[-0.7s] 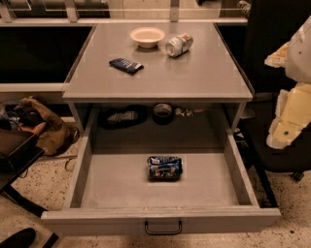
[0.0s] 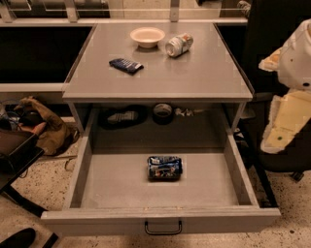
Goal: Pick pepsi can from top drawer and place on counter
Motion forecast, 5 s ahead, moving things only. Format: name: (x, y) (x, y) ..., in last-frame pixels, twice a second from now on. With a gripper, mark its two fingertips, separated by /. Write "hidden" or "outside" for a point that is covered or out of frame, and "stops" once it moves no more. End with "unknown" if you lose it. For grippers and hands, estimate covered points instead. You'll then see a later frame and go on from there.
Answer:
robot gripper: (267, 150)/(259, 66) (229, 185)/(223, 110) (213, 196)/(208, 126) (204, 195)/(197, 129) (190, 191)/(184, 129) (179, 188)/(176, 128) (168, 183)/(172, 126) (166, 184)/(172, 130) (165, 186)/(172, 135) (164, 189)/(172, 139) (161, 192)/(170, 143)

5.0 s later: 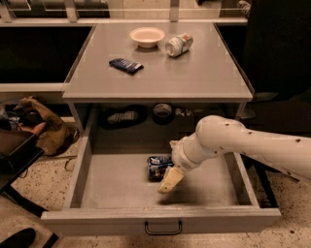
blue pepsi can: (165, 168) (165, 168) (163, 169) (161, 165) (156, 144) (147, 115) (143, 106) (143, 89) (147, 77) (153, 73) (159, 77)
robot gripper: (161, 192)/(170, 143) (160, 190)/(167, 147) (159, 185)/(164, 152) (158, 176)/(162, 152) (154, 155)/(157, 132) (145, 128)/(148, 103) (141, 119)/(144, 93) (141, 102)/(144, 76) (144, 90)/(148, 65) (150, 85)/(154, 61) (156, 88)/(161, 65)

